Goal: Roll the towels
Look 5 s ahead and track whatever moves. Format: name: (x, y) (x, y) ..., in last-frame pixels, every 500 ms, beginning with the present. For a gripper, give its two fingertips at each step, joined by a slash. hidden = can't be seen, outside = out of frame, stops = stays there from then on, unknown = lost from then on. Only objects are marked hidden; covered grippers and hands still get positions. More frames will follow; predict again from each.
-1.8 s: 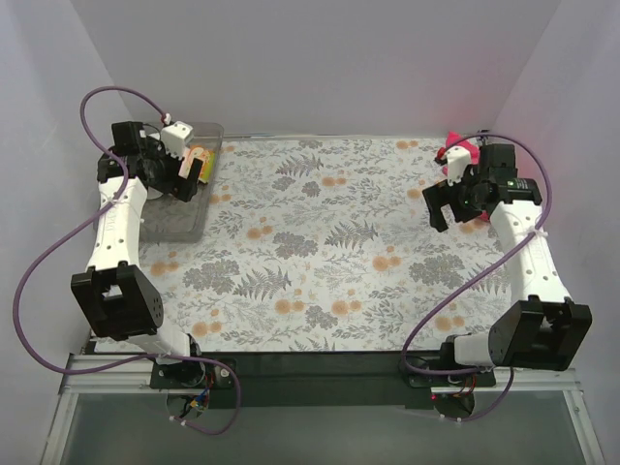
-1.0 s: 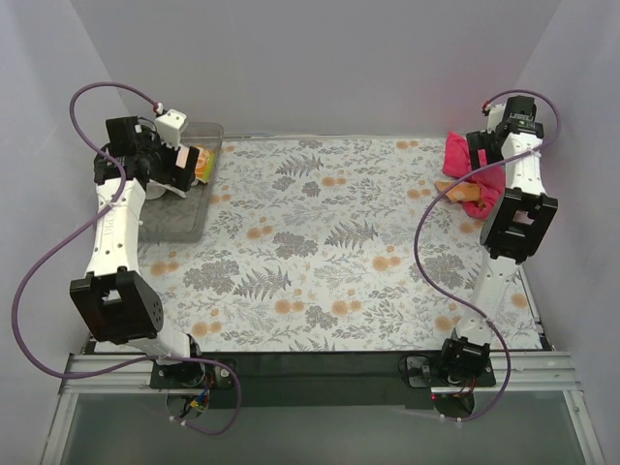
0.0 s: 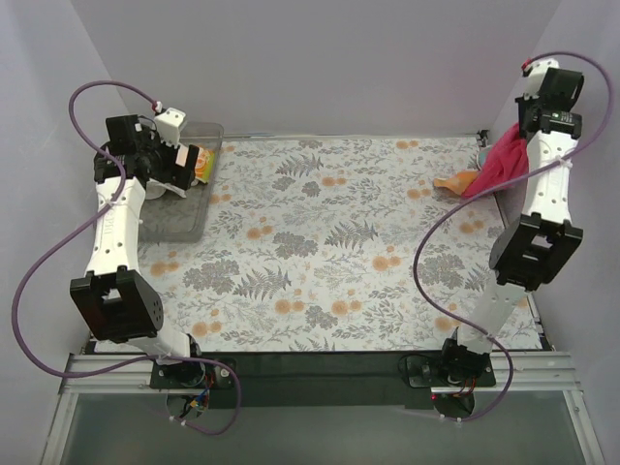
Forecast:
pink towel: (505, 161) (455, 172) (390, 199) (339, 235) (339, 235) (338, 235) (330, 226) (319, 215) (323, 214) (327, 213) (315, 231)
robot's left gripper: (161, 161)/(196, 175) (166, 152)/(200, 164) (180, 157)/(210, 173) (240, 190)/(254, 212) (278, 209)/(286, 226) (290, 205)/(295, 215) (275, 184)/(277, 186) (260, 218)/(261, 219) (259, 217)/(261, 218) (237, 169)/(239, 171) (228, 251)/(235, 261)
robot's right gripper: (534, 129)/(537, 128) (564, 86)/(567, 86) (354, 185)/(370, 169) (380, 202)/(396, 190) (402, 225)/(419, 213) (414, 225)/(418, 222) (436, 196)/(438, 195) (403, 217)/(424, 209) (392, 213)/(394, 212) (440, 170)/(442, 169) (433, 293)/(446, 266)

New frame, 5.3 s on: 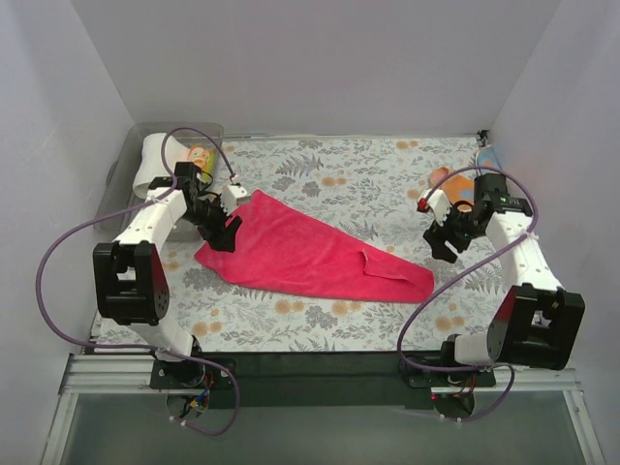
pink towel: (303, 255) (303, 255) (303, 255) (303, 255) (303, 255) (303, 255) (306, 257) (312, 262) (316, 264) (314, 252) (312, 241)
robot's left gripper: (226, 236)/(235, 249) (229, 222)/(240, 231) (226, 226)/(238, 236) (226, 226)/(237, 236) (225, 229)/(237, 239) (224, 230)/(237, 239) (224, 230)/(236, 239) (224, 231)/(236, 240) (226, 213)/(238, 223) (249, 212)/(254, 217) (246, 208)/(250, 210)
robot's right gripper: (433, 256)/(443, 237) (371, 259)/(379, 244) (366, 266)/(374, 257) (367, 266)/(373, 260) (366, 258)/(374, 251) (364, 270)/(369, 266) (362, 276)/(363, 275) (364, 328)/(363, 326) (378, 311)/(378, 292) (408, 290)/(411, 287) (409, 233)/(414, 228)

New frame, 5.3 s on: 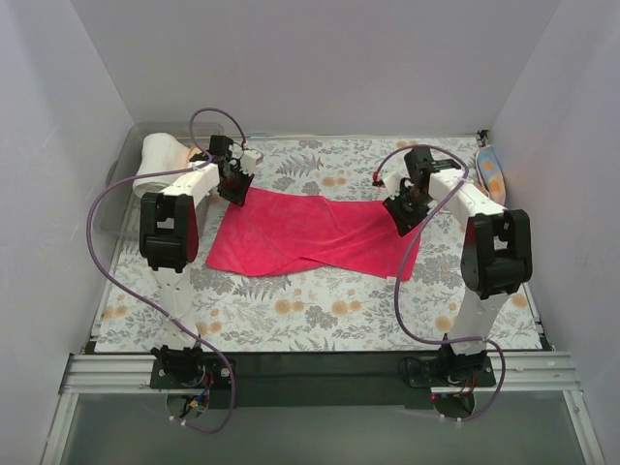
pink towel: (311, 233) (314, 235) (327, 239) (327, 239) (327, 239) (328, 241) (329, 246) (330, 250) stops
robot's left gripper: (241, 203)/(245, 205) (240, 210)/(244, 212) (240, 209)/(246, 213) (232, 217)/(237, 223) (226, 256)/(228, 260) (220, 264)/(221, 268) (214, 274)/(215, 277) (217, 265)/(218, 271) (228, 206)/(235, 215) (231, 201)/(241, 211) (230, 196)/(241, 204)
robot's right gripper: (400, 236)/(405, 231) (400, 279)/(403, 275) (420, 291)/(427, 280) (426, 279)/(430, 274) (429, 287)/(432, 284) (432, 288)/(435, 285) (438, 293)/(441, 289) (434, 301)/(441, 291) (435, 213)/(442, 208) (428, 209)/(438, 203) (429, 213)/(430, 212)

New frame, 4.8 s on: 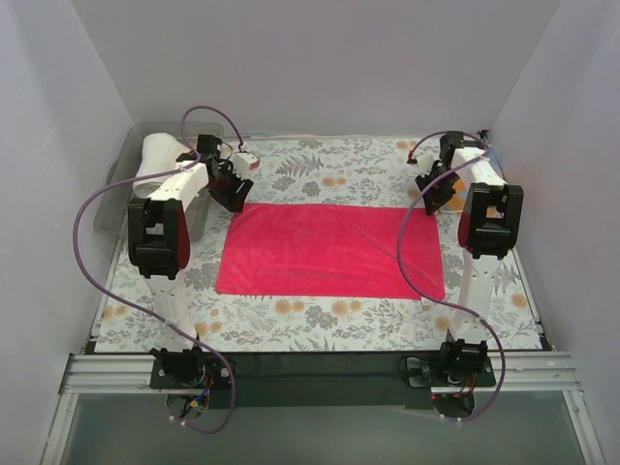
pink towel: (330, 251) (330, 251) (330, 251) (330, 251) (330, 251) (331, 251) (331, 251) (331, 252) (329, 261) (328, 264) (327, 265)
robot's left gripper: (231, 201)/(242, 210) (232, 190)/(242, 197) (235, 201)/(242, 206) (237, 201)/(242, 206) (244, 207)/(246, 209) (233, 201)/(235, 203) (233, 196)/(235, 198) (230, 193)/(231, 195) (218, 232)/(219, 234) (216, 264)/(217, 267) (217, 270)/(217, 273)
robot's right gripper: (428, 214)/(431, 212) (429, 212)/(431, 211) (429, 212)/(431, 211) (429, 212)/(431, 211) (430, 212)/(431, 211) (434, 211)/(435, 211) (437, 200)/(438, 199) (442, 202)/(443, 201) (444, 239)/(445, 237) (442, 268)/(443, 266) (439, 278)/(440, 277)

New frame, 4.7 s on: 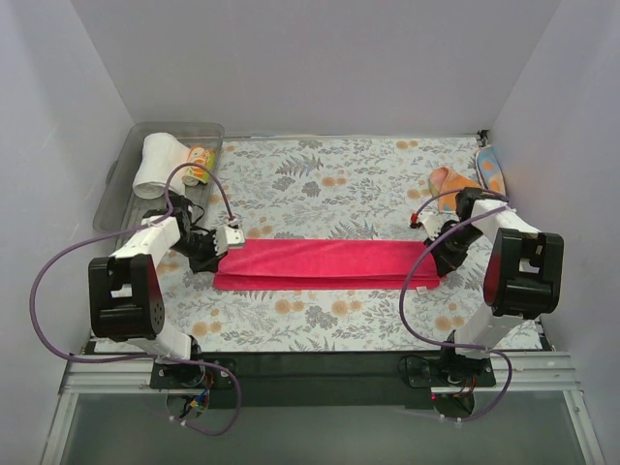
pink towel: (327, 264) (326, 266) (326, 267) (326, 268) (325, 269) (325, 269) (327, 267) (328, 266) (332, 265) (340, 264) (340, 264)
robot's left gripper: (217, 269)/(217, 272) (216, 272)/(217, 275) (216, 273)/(216, 275) (214, 267)/(214, 270) (212, 274)/(213, 287) (213, 252)/(216, 264) (212, 263)/(217, 274) (214, 266)/(221, 274) (219, 263)/(226, 269) (222, 264)/(231, 268) (229, 266)/(235, 267)
robot's right gripper: (440, 275)/(441, 274) (438, 281)/(439, 280) (439, 281)/(440, 280) (440, 277)/(441, 276) (437, 284)/(443, 273) (440, 278)/(445, 271) (440, 287)/(448, 285) (434, 287)/(437, 287) (448, 261)/(449, 261) (450, 271)/(451, 271) (450, 271)/(452, 271)

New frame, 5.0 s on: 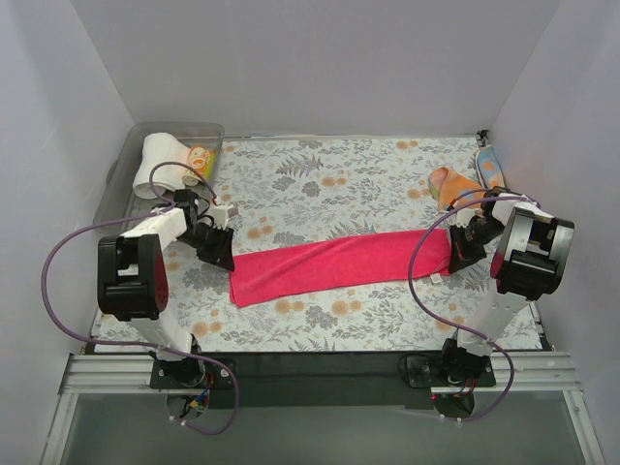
robot's left gripper: (229, 267)/(235, 268) (228, 269)/(234, 271) (231, 269)/(235, 270) (228, 268)/(230, 269) (225, 264)/(227, 265) (224, 258)/(232, 263) (244, 289)/(247, 298) (241, 291)/(243, 300) (239, 295)/(240, 298) (235, 299)/(236, 302) (234, 300)/(234, 303)

